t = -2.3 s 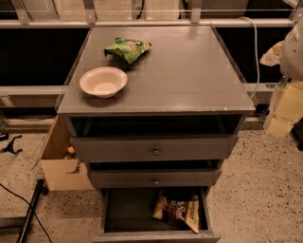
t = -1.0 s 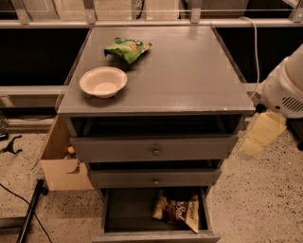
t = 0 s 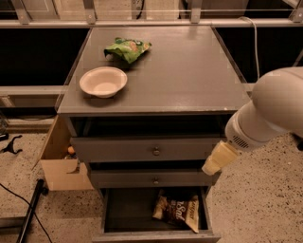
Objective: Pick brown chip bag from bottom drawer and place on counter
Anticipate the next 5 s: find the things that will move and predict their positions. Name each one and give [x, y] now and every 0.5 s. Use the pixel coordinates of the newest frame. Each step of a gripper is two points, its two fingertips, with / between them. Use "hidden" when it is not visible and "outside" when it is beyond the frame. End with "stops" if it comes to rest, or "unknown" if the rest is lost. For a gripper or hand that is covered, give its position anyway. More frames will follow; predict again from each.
robot gripper with yellow fingers: [205, 172]/[208, 164] [197, 181]/[200, 174] [194, 187]/[197, 181] [195, 192]/[197, 185] [192, 200]/[195, 193] [188, 213]/[190, 205] [185, 220]/[187, 211] [184, 223]/[186, 215] [180, 223]/[182, 215] [178, 222]/[180, 214] [176, 222]/[178, 214]

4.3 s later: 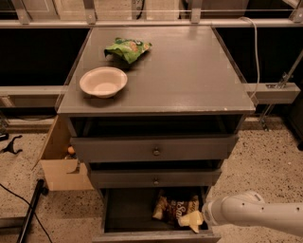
robot gripper with yellow fingers: [178, 222]/[181, 214] [177, 222]/[179, 214] [175, 223]/[177, 215] [173, 224]/[176, 216] [171, 224]/[174, 215] [169, 219]/[172, 211] [166, 217]/[169, 210] [165, 216]/[169, 209] [167, 216]/[170, 209] [168, 215]/[172, 210] [172, 215]/[174, 211]

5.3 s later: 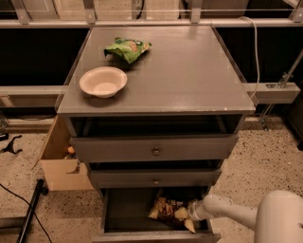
brown chip bag: [175, 212] [173, 212] [174, 213] [177, 214] [180, 215] [183, 213] [185, 212] [189, 213] [192, 209] [194, 206] [195, 204]
robot gripper with yellow fingers: [174, 215]/[176, 212] [176, 215]/[177, 213] [178, 215]/[178, 213] [179, 216]/[180, 214] [182, 217]/[183, 216] [185, 217]/[186, 215] [187, 216]/[188, 214] [192, 217]/[193, 215] [197, 214]/[197, 212] [200, 211]/[200, 209] [201, 209]/[201, 206]

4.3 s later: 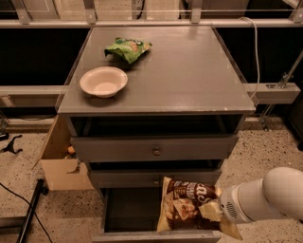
brown chip bag: [194, 207] [194, 204] [195, 202] [198, 190] [205, 151] [209, 139] [209, 130] [199, 106] [191, 84] [185, 72] [180, 67]
robot gripper with yellow fingers: [200, 212]/[200, 209] [200, 210]/[201, 207] [201, 208]/[201, 205] [204, 197]/[205, 194] [213, 159]/[213, 156] [216, 146]/[216, 144] [216, 136]/[216, 133] [207, 109]/[208, 107] [198, 87]/[199, 86] [190, 74]/[191, 74] [186, 68]/[187, 68]

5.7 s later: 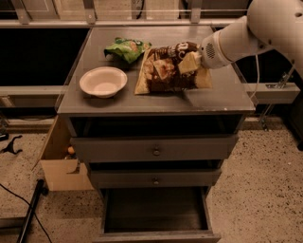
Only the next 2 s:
brown chip bag: [173, 69] [169, 69] stops
robot gripper with yellow fingers: [179, 69]/[180, 70] [176, 71]/[177, 72] [175, 72]/[176, 74] [175, 73]/[176, 75] [175, 74]/[177, 76]

